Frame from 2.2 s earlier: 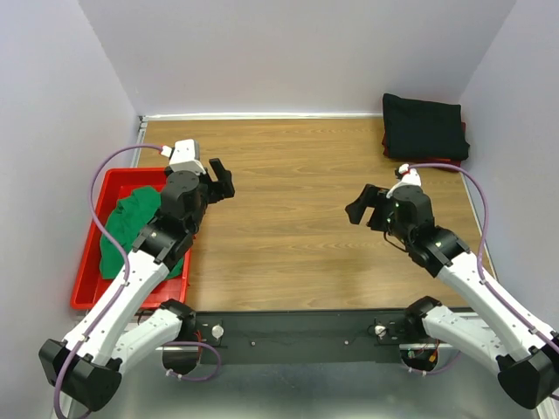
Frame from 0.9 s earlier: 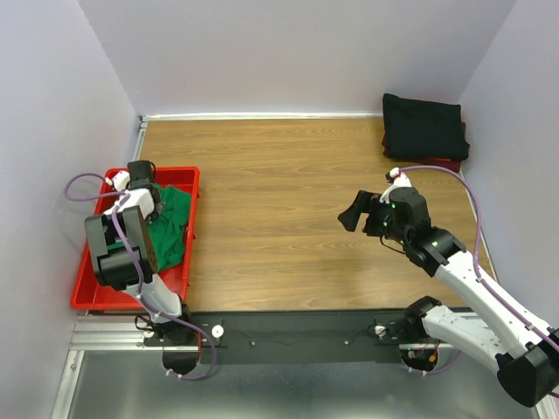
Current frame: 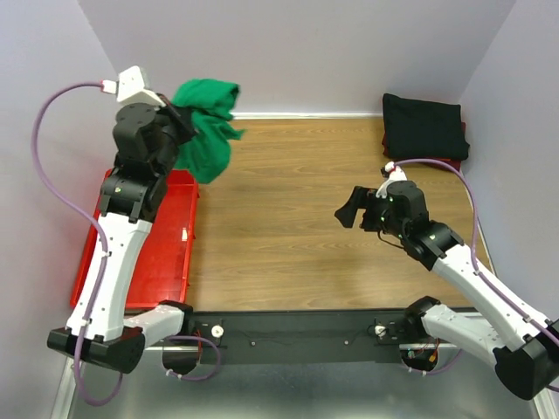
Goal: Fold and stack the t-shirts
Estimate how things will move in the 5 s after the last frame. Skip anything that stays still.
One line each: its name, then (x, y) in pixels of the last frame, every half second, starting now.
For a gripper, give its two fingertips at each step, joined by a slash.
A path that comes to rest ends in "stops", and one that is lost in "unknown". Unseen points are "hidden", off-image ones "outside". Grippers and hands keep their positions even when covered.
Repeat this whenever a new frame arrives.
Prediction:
green t-shirt: (205, 129) (299, 201) (317, 211) (324, 212) (322, 212) (321, 212) (317, 211) (308, 208) (296, 208) (289, 209) (291, 208)
robot's left gripper: (188, 109)/(188, 109) (288, 172)/(304, 173) (274, 208)/(286, 208) (278, 238)/(294, 239) (276, 244)/(291, 242) (280, 245)/(293, 242) (280, 228)/(280, 228) (270, 201)/(270, 201) (253, 189)/(253, 189) (257, 189)/(257, 189) (267, 188)/(267, 188)
robot's right gripper: (337, 212)/(362, 214) (343, 207)/(368, 211) (343, 214)/(369, 220) (350, 227)/(375, 233) (350, 232)/(374, 238) (349, 234)/(373, 240) (355, 239)/(364, 241) (345, 241)/(345, 241) (339, 217)/(347, 219) (310, 226)/(323, 224) (269, 213)/(282, 209)

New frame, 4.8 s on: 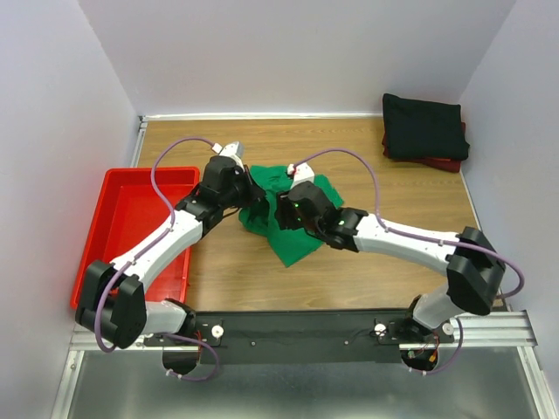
green t-shirt: (290, 209) (293, 208) (293, 208) (266, 175) (241, 157) (318, 183) (332, 186) (332, 186) (332, 186) (310, 184) (293, 168)
robot's left gripper: (265, 192)/(265, 192) (269, 187)/(269, 187) (274, 177)/(274, 177) (245, 112)/(245, 112) (266, 47)/(266, 47) (289, 134)/(300, 132) (251, 169)/(263, 164) (257, 184)/(269, 180) (265, 187)/(271, 186) (253, 169)/(253, 169) (186, 118)/(186, 118)
robot's right gripper: (276, 213)/(289, 209) (271, 211)/(284, 207) (288, 192)/(288, 192) (274, 134)/(274, 134) (283, 95)/(283, 95) (381, 184)/(381, 184) (379, 191)/(379, 191) (376, 191)/(376, 191) (376, 192)/(376, 192) (377, 187)/(377, 187) (402, 133)/(402, 133)

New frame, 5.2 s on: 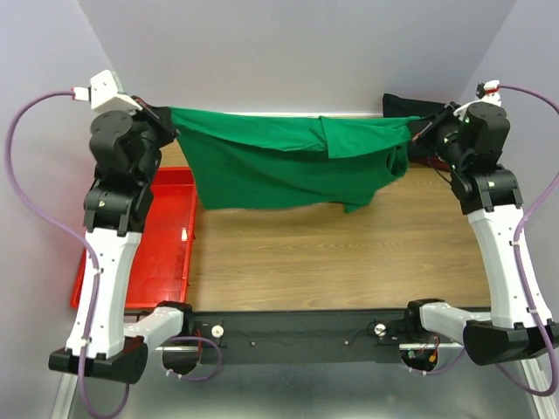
green t-shirt: (289, 158) (296, 171) (301, 172) (305, 177) (310, 182) (307, 186) (306, 189) stops
robot's left gripper: (166, 107)/(166, 107) (151, 103)/(151, 103) (203, 69)/(203, 69) (177, 63)/(177, 63) (218, 196)/(218, 196) (221, 201)/(221, 201) (220, 211)/(220, 211) (215, 217)/(215, 217) (214, 220)/(214, 220) (214, 226)/(214, 226) (211, 226)/(211, 226)
robot's right gripper: (411, 123)/(411, 123) (435, 109)/(435, 109) (378, 80)/(378, 80) (396, 69)/(396, 69) (379, 214)/(386, 222) (382, 214)/(395, 227) (345, 238)/(358, 243) (326, 253)/(338, 253) (335, 252)/(339, 252) (353, 251)/(353, 251) (376, 225)/(376, 225)

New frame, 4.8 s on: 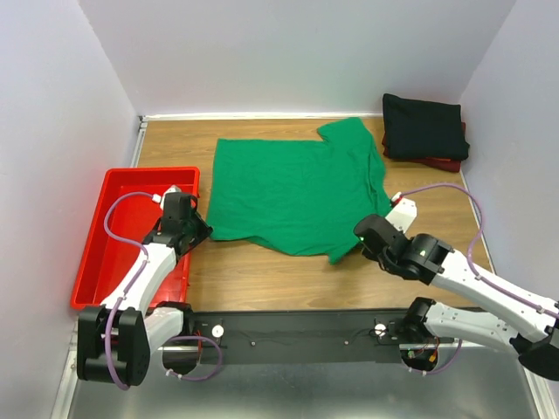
green t-shirt: (304, 190) (303, 186) (304, 183) (303, 179) stops
robot's left gripper: (211, 229)/(211, 229) (212, 220)/(212, 220) (215, 213)/(215, 213) (210, 200)/(210, 200) (210, 194)/(210, 194) (211, 192)/(211, 192) (206, 191)/(218, 182) (210, 186)/(222, 177) (229, 203)/(242, 196) (233, 203)/(245, 196) (234, 202)/(246, 196)
robot's right gripper: (369, 242)/(369, 242) (379, 213)/(379, 213) (380, 190)/(380, 190) (377, 173)/(377, 173) (379, 172)/(379, 172) (381, 171)/(381, 171) (374, 174)/(374, 174) (374, 171)/(377, 172) (368, 175)/(377, 179) (356, 197)/(360, 199) (351, 195)/(354, 196)

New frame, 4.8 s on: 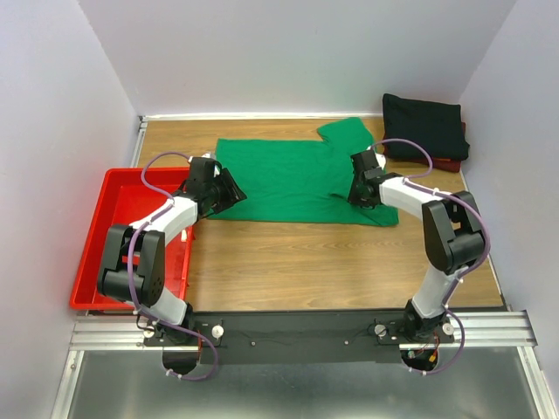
robot's left gripper: (234, 202)/(246, 196) (234, 203)/(246, 196) (233, 204)/(246, 197) (230, 209)/(242, 201) (222, 215)/(234, 205) (221, 214)/(232, 205) (210, 220)/(224, 209) (208, 221)/(219, 211) (206, 217)/(211, 213) stops
robot's right gripper: (353, 201)/(356, 202) (346, 184)/(350, 185) (338, 175)/(355, 180) (372, 201)/(384, 207) (385, 212)/(393, 217) (388, 208)/(397, 214) (385, 197)/(398, 206) (378, 216)/(389, 224) (378, 218)/(388, 226) (382, 218)/(392, 225) (392, 212)/(392, 212)

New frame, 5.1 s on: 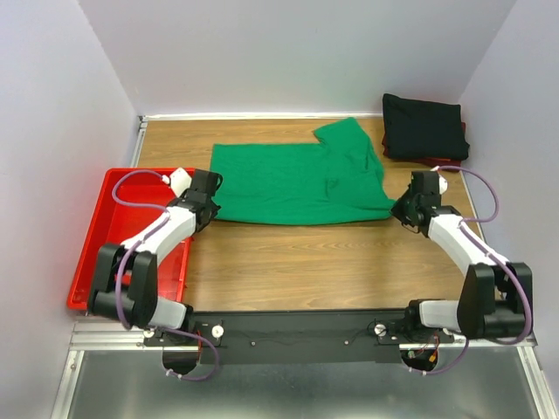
green t-shirt: (302, 179) (304, 195) (305, 211) (306, 213) (306, 213) (306, 213) (306, 213) (306, 213) (307, 211) (307, 208) (306, 202)
robot's left gripper: (207, 212)/(207, 212) (204, 221)/(204, 221) (207, 233)/(213, 228) (211, 206)/(218, 201) (216, 160)/(221, 156) (212, 167)/(217, 164) (214, 168)/(215, 168) (215, 168)/(215, 168) (218, 167)/(218, 167) (218, 160)/(218, 160) (215, 147)/(215, 147)
robot's right gripper: (394, 211)/(394, 211) (402, 223)/(402, 223) (399, 228)/(417, 247) (380, 202)/(398, 217) (370, 157)/(385, 163) (366, 153)/(380, 157) (365, 154)/(379, 157) (359, 155)/(374, 158) (365, 155)/(365, 155) (371, 149)/(371, 149) (379, 138)/(379, 138)

